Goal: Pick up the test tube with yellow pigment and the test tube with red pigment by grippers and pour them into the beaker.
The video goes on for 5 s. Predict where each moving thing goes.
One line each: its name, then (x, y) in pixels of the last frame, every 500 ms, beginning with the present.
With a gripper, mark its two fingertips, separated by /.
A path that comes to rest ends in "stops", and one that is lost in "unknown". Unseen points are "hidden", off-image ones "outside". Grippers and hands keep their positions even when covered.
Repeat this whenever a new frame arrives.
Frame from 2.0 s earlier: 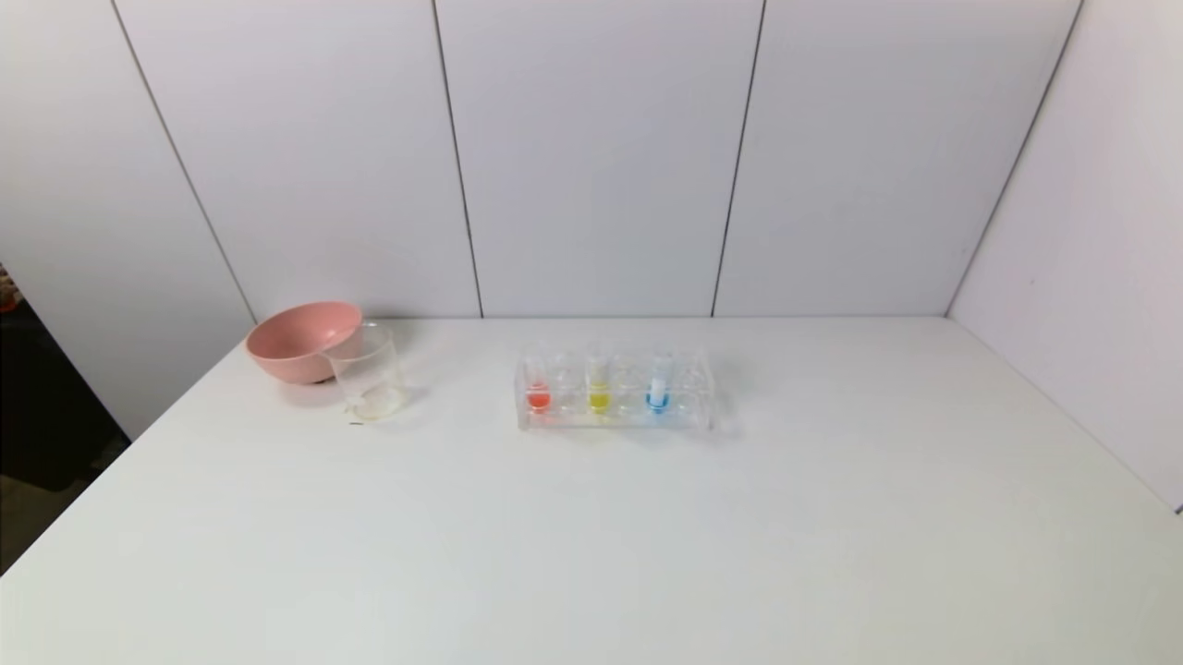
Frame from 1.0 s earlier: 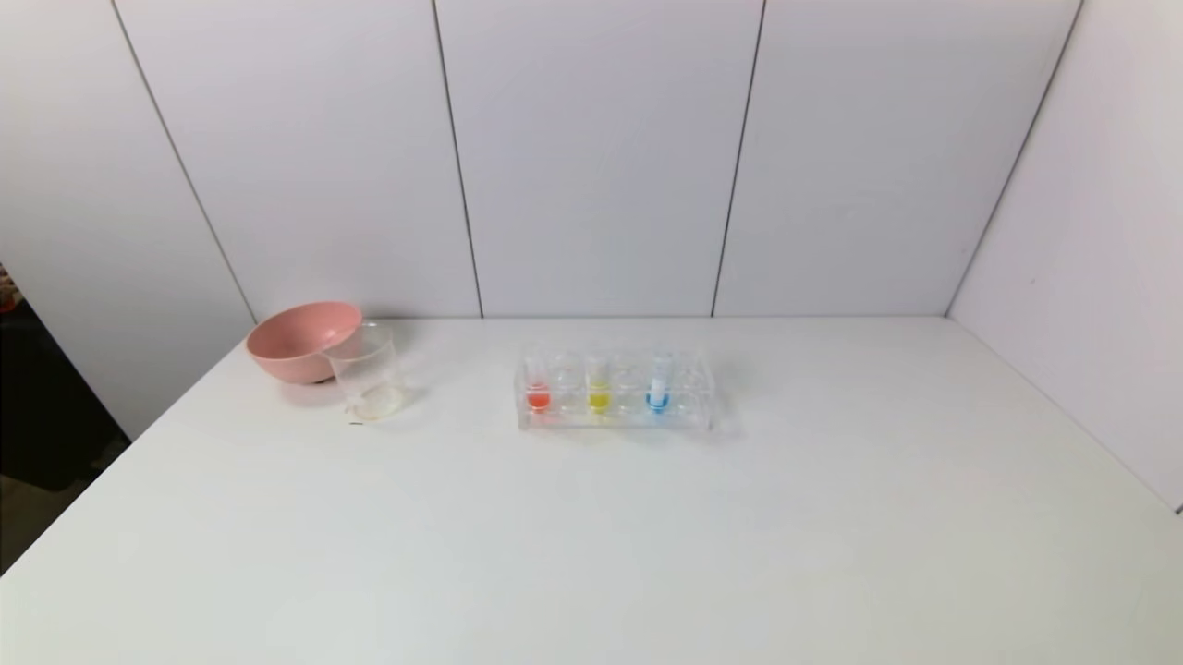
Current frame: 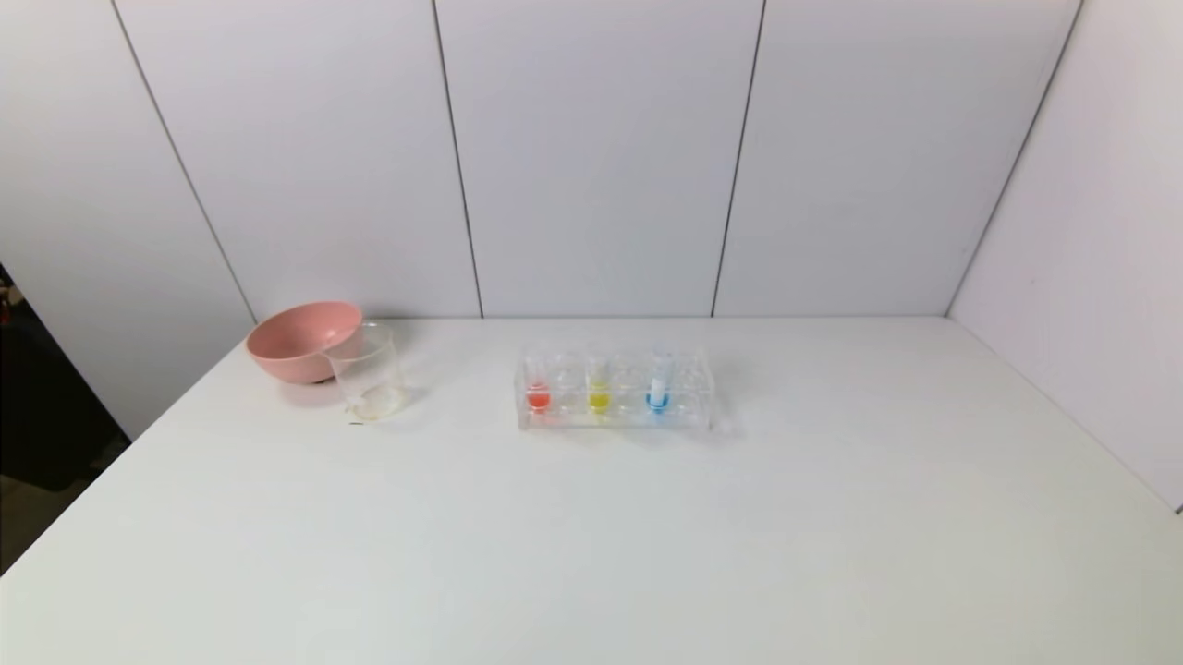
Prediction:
robot's left gripper: outside outside/(24, 566) (31, 374)/(153, 376) (235, 316)/(340, 316) (361, 320)/(458, 321) (417, 331)/(506, 333) (446, 333)/(532, 333) (463, 345)/(545, 345) (473, 346)/(554, 343) (478, 349)/(556, 346) (483, 353)/(560, 350)

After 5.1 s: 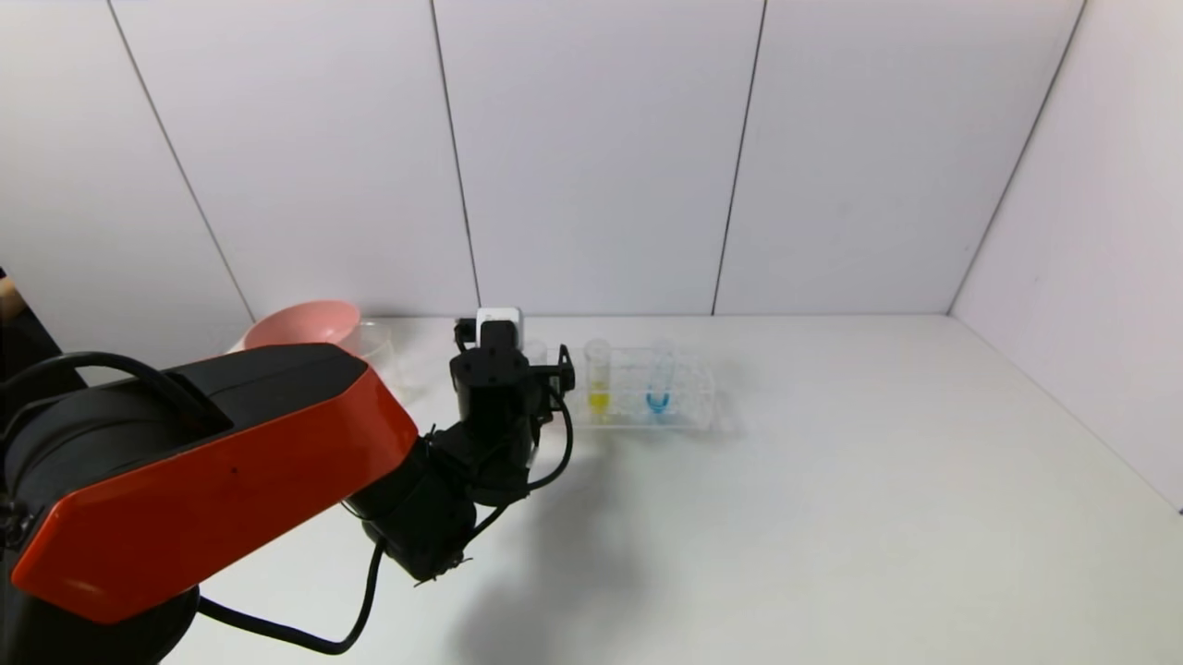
robot's left gripper: (484, 354)/(560, 351) (484, 352)/(560, 349) (479, 346)/(557, 343) (478, 344)/(556, 340) (480, 344)/(552, 342) (508, 343)/(530, 343) (507, 343)/(528, 343) (506, 342)/(527, 342) (505, 330)/(527, 329) (506, 317)/(529, 317) (502, 299)/(526, 300)

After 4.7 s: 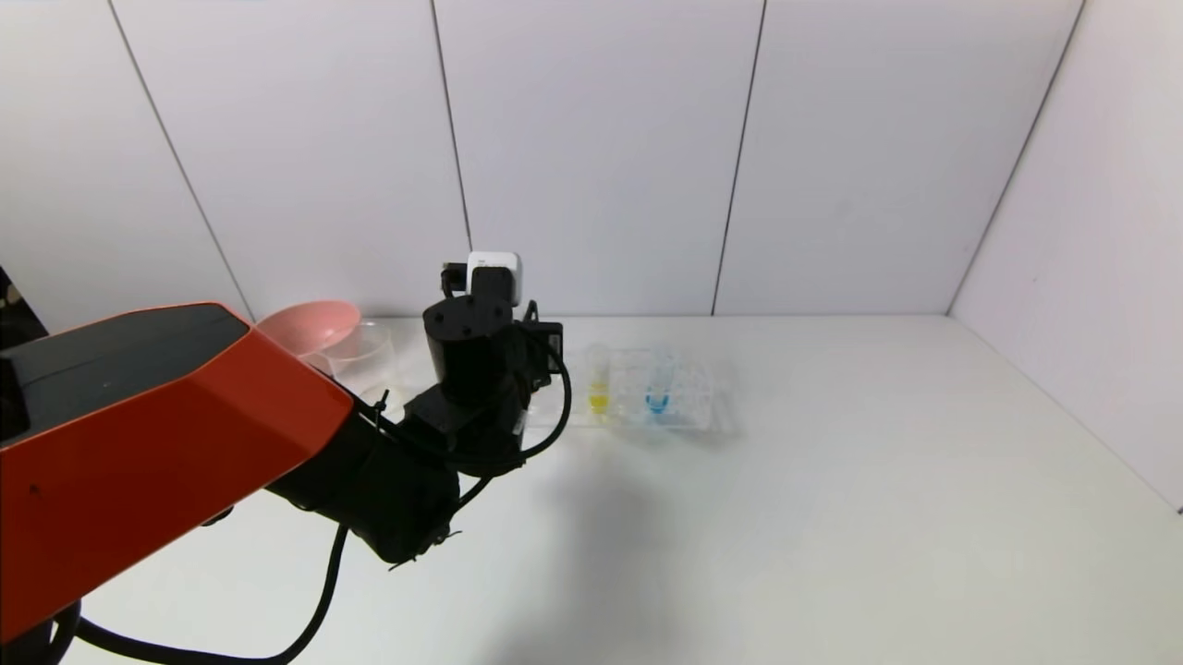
test tube with red pigment: hidden hidden hidden hidden hidden (318, 268) (264, 273) (232, 285) (243, 303) (254, 314) (262, 320)
robot's left gripper: (504, 306)/(527, 307) (498, 287)/(523, 287) (474, 270)/(500, 272) (424, 244)/(452, 244) (353, 230)/(381, 229) (297, 224)/(325, 223) (235, 229)/(263, 228) (200, 242)/(228, 240) (229, 266)/(255, 265) (240, 274)/(264, 273) (247, 282)/(271, 281)

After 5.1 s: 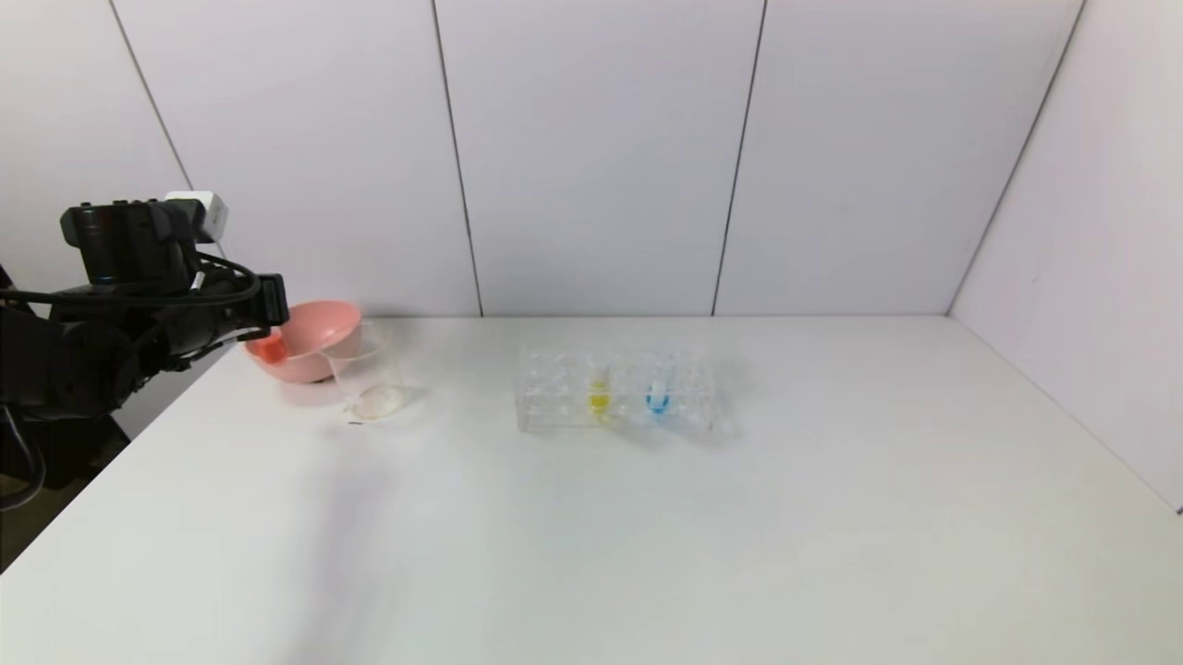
robot's left gripper: (249, 286)/(273, 285) (259, 299)/(282, 298) (265, 302)/(288, 301) (262, 297)/(285, 297) (276, 299)/(297, 300) (290, 312)/(310, 316) (293, 304)/(312, 312) (295, 306)/(311, 316) (298, 307)/(312, 319) (295, 307)/(307, 320) (280, 304)/(288, 322)

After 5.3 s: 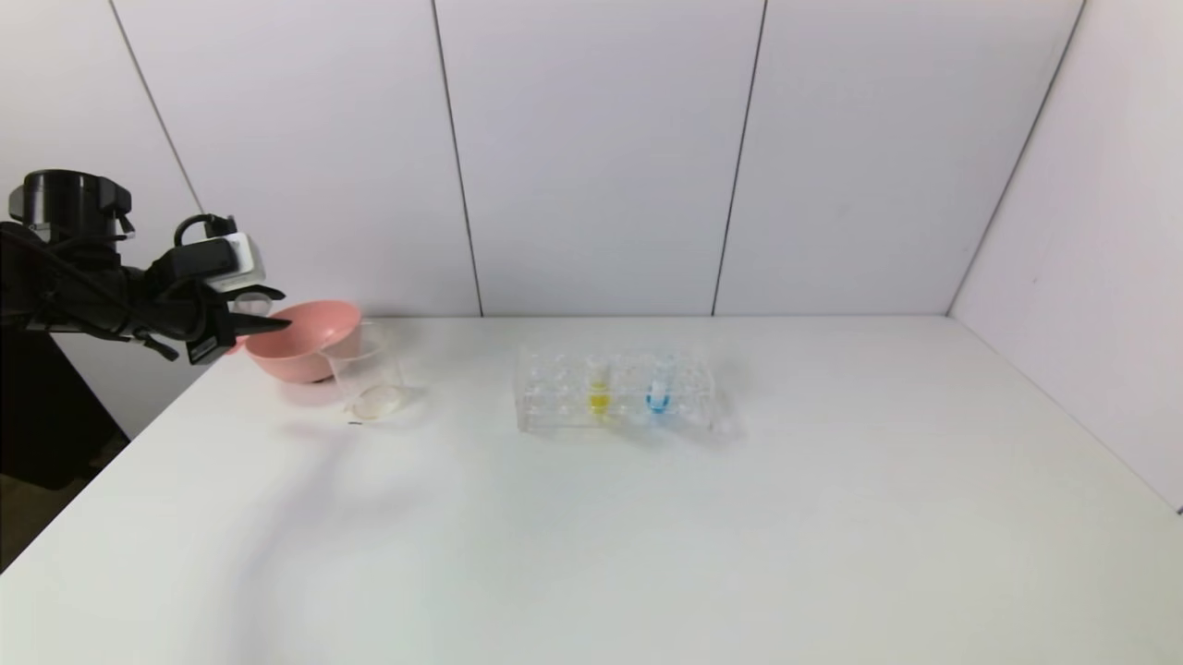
robot's left gripper: (276, 301)/(282, 320) (274, 296)/(279, 317) (289, 300)/(292, 321) (300, 303)/(301, 325) (306, 302)/(307, 323) (307, 307)/(307, 328) (306, 314)/(304, 335) (290, 327)/(286, 347) (286, 328)/(281, 348) (289, 326)/(283, 347) (298, 322)/(293, 343)

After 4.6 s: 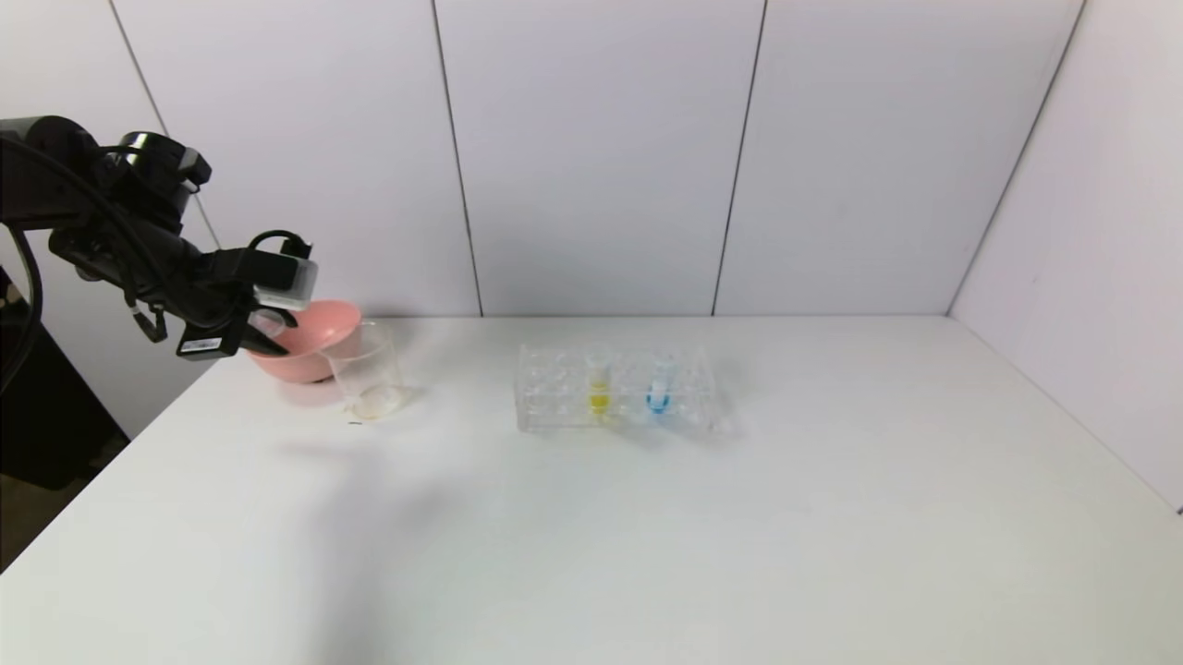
test tube with red pigment: (237, 331) (248, 324) (259, 318) (270, 312) (275, 312) (281, 311) (286, 308) (288, 308) stops
robot's left gripper: (287, 326)/(282, 347) (300, 321)/(295, 342) (305, 317)/(300, 337) (312, 315)/(308, 335) stops

